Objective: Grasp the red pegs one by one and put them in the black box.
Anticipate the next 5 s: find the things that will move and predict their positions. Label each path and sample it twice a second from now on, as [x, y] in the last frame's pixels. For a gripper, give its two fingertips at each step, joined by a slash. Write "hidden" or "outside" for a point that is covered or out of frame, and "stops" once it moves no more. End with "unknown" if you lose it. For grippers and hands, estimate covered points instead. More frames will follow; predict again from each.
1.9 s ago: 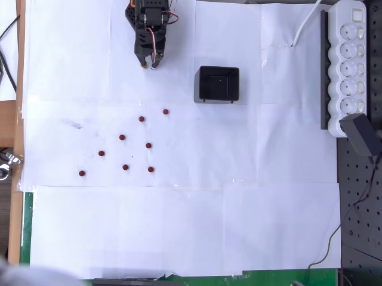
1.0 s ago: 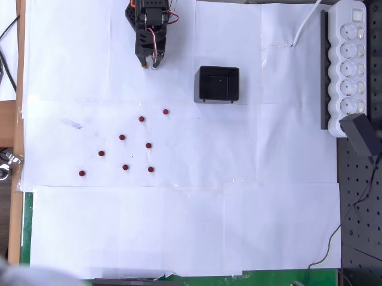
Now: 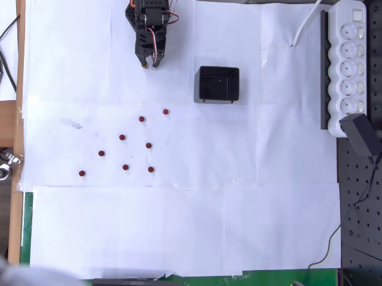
black robot gripper: [146, 67]/[153, 68] [146, 67]/[153, 68] [146, 67]/[154, 68] [149, 72]/[158, 71] [154, 85]/[166, 83] [157, 95]/[172, 92] [158, 101]/[173, 98] [159, 107]/[175, 104] [159, 111]/[175, 109] [160, 114]/[173, 113] [159, 114]/[168, 113]

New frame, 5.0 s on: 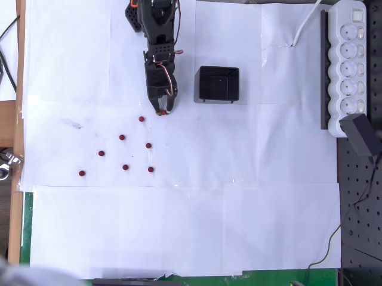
red peg: [164, 112] [184, 103] [204, 93] [218, 84] [216, 89] stops
red peg: [141, 119] [141, 119] [141, 119] [141, 119] [141, 119] [141, 119] [141, 119] [141, 119] [141, 119] [141, 120] [148, 114]
black robot gripper: [159, 114]/[168, 113] [180, 104]/[188, 103] [199, 94]/[208, 93] [213, 84]/[224, 83] [210, 89]/[230, 92] [188, 96]/[208, 99] [160, 103]/[178, 106] [138, 110]/[154, 111] [137, 115]/[152, 117] [137, 118]/[148, 120] [144, 113]/[153, 114]

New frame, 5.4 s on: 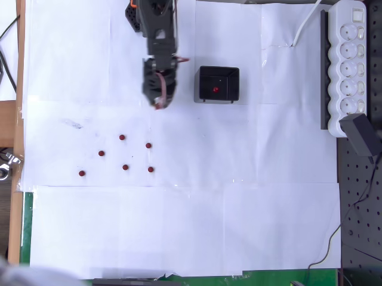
red peg: [215, 89] [215, 89] [216, 92] [218, 97] stops
red peg: [158, 107] [198, 93] [214, 91] [215, 96] [217, 98] stops
red peg: [148, 145] [148, 145] [148, 145] [148, 145] [148, 145] [148, 145] [148, 145] [148, 145] [148, 145] [146, 145] [158, 128]
black robot gripper: [154, 106]/[162, 107] [192, 91]/[202, 92] [196, 91]/[210, 92] [176, 102]/[196, 103] [158, 115]/[180, 116] [147, 126]/[167, 127] [141, 134]/[162, 135] [141, 142]/[161, 144] [141, 145]/[158, 147] [141, 146]/[151, 146] [154, 127]/[162, 128]

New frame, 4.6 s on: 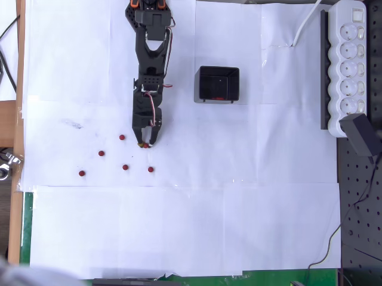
red peg: [146, 145] [161, 124] [209, 89] [212, 85] [217, 92] stops
black robot gripper: [141, 146]/[150, 146] [157, 123]/[165, 124] [205, 88]/[215, 89] [207, 83]/[217, 83] [205, 89]/[235, 91] [153, 103]/[177, 106] [131, 116]/[151, 120] [122, 121]/[139, 126] [117, 130]/[134, 136] [115, 135]/[130, 140] [119, 133]/[132, 137]

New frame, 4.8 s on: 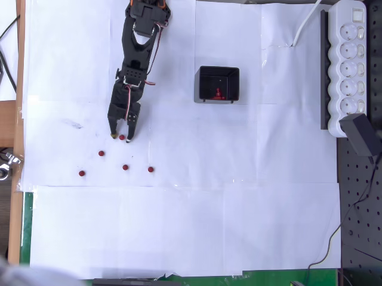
red peg: [122, 137] [133, 128] [154, 113] [195, 90] [216, 85] [214, 90] stops
black robot gripper: [114, 137]/[128, 142] [127, 128]/[138, 131] [150, 113]/[159, 114] [190, 89]/[201, 89] [211, 83]/[222, 83] [194, 97]/[215, 101] [152, 122]/[168, 124] [146, 139]/[161, 141] [144, 153]/[159, 154] [144, 166]/[158, 167] [144, 169]/[158, 170]

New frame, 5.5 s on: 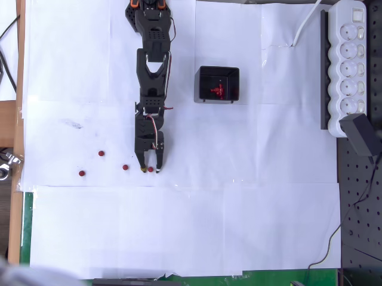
red peg: [150, 169] [154, 162] [181, 129] [194, 111] [207, 92] [211, 89] stops
black robot gripper: [144, 171]/[158, 172] [149, 163]/[158, 163] [177, 129]/[186, 130] [189, 109]/[205, 110] [202, 89]/[224, 90] [176, 109]/[195, 110] [141, 138]/[153, 141] [127, 148]/[139, 151] [124, 158]/[136, 161] [123, 165]/[135, 168] [121, 167]/[135, 171]

